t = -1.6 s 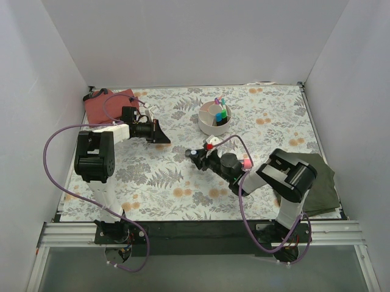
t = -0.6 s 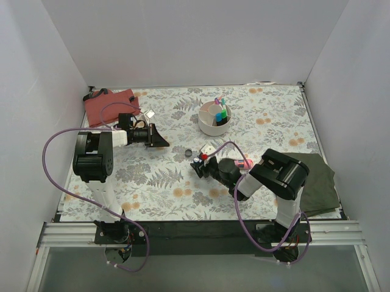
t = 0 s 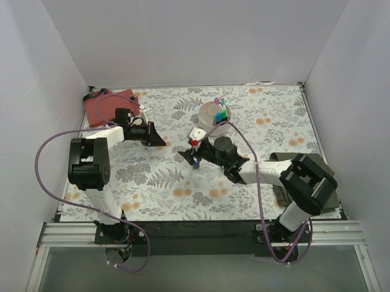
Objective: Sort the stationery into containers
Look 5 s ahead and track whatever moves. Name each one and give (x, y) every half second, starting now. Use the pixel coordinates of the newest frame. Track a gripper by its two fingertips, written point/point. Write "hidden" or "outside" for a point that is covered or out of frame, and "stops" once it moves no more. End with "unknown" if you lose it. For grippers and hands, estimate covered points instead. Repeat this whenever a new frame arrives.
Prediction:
blue glue stick: (196, 162) (196, 162) (196, 162) (196, 162) (196, 162) (194, 159) (193, 155) (191, 151) (190, 150) (189, 148) (188, 147)
robot's left gripper: (166, 144)/(167, 144) (152, 147)/(160, 147) (139, 141)/(149, 140) (149, 143)/(160, 145) (147, 147)/(158, 150) stops
robot's right gripper: (179, 150)/(188, 136) (196, 150)/(194, 137) (205, 158)/(199, 147) (198, 162)/(192, 151) (198, 164)/(193, 154) (197, 163)/(193, 154) (197, 164)/(195, 158) (193, 152)/(191, 147) (192, 151)/(190, 145) (191, 147)/(189, 141) (190, 148)/(188, 142)

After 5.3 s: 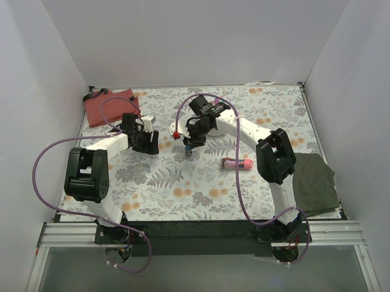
blue glue stick: (188, 148) (189, 151) (188, 150) (188, 150) (188, 151) (187, 151) (189, 156) (188, 160) (186, 160) (195, 158) (204, 135)
small grey cap: (188, 153) (188, 153) (188, 153) (188, 153) (188, 154) (187, 154) (189, 159) (188, 162) (186, 162) (195, 161) (204, 137)
robot's left gripper: (148, 150)/(159, 152) (150, 151)/(160, 153) (150, 151)/(160, 154) (150, 151)/(160, 154) (150, 151)/(161, 154) (156, 156)/(166, 159) (145, 148)/(160, 153) (143, 147)/(159, 151) (138, 146)/(154, 149) (138, 140)/(153, 144) (141, 132)/(156, 138)
robot's right gripper: (190, 148)/(188, 143) (191, 152)/(189, 146) (190, 150)/(188, 144) (190, 150)/(188, 144) (191, 152)/(188, 146) (189, 154)/(187, 149) (193, 158)/(190, 153) (189, 161)/(185, 156) (189, 162)/(186, 157) (196, 163)/(193, 158) (206, 133)/(204, 127)

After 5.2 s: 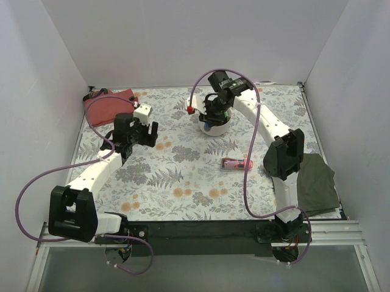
blue glue stick: (207, 125) (204, 107) (204, 108) (206, 114) (207, 119) (208, 122) (208, 123) hidden hidden (228, 117) (230, 115)
small grey cap: (207, 128) (204, 109) (204, 110) (205, 116) hidden hidden hidden hidden hidden hidden hidden
robot's left gripper: (143, 130)/(158, 135) (148, 126)/(162, 130) (149, 125)/(163, 129) (149, 125)/(163, 129) (149, 125)/(163, 129) (150, 125)/(165, 130) (145, 125)/(147, 125) (144, 124)/(145, 124) (145, 127)/(146, 127) (152, 131)/(162, 133) (206, 128)/(212, 140)
robot's right gripper: (208, 126)/(207, 120) (206, 100)/(206, 93) (206, 108)/(206, 102) (207, 114)/(207, 108) (207, 122)/(208, 116) (206, 123)/(206, 115) (190, 120)/(191, 117) (194, 126)/(194, 125) (210, 126)/(211, 124) (237, 131)/(238, 128) (259, 139)/(264, 135)

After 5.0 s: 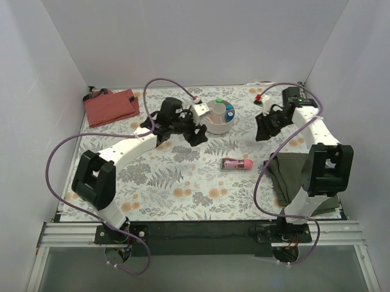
pink-capped clear tube: (237, 164) (237, 164) (237, 164) (237, 163) (235, 162) (236, 151) (235, 114) (221, 92) (219, 94) (219, 97) (221, 102)
robot's left gripper: (201, 128)/(207, 140) (236, 148)/(238, 164) (239, 151)/(240, 166) (243, 156)/(244, 171) (248, 165)/(248, 174) (246, 158)/(248, 166) (232, 90)/(238, 98) (214, 77)/(220, 83) (214, 83)/(220, 89) (221, 86)/(226, 92) (220, 88)/(226, 94)
robot's right gripper: (256, 139)/(260, 136) (271, 146)/(283, 141) (280, 153)/(294, 149) (279, 155)/(293, 150) (281, 155)/(295, 151) (280, 154)/(293, 150) (284, 142)/(297, 138) (287, 140)/(301, 138) stops

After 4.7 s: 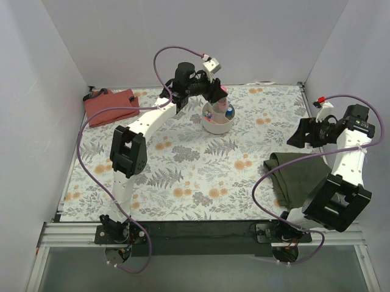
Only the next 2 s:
pink-capped clear tube: (222, 99) (220, 104) (219, 108) stops
robot's left gripper: (222, 88)/(227, 94) (219, 90)/(224, 97) (217, 98)/(224, 106) (213, 81)/(226, 94) (132, 80)/(153, 84)
robot's right gripper: (288, 142)/(302, 139) (287, 142)/(302, 140) (287, 142)/(302, 141) (277, 139)/(293, 132) (274, 113)/(296, 110)

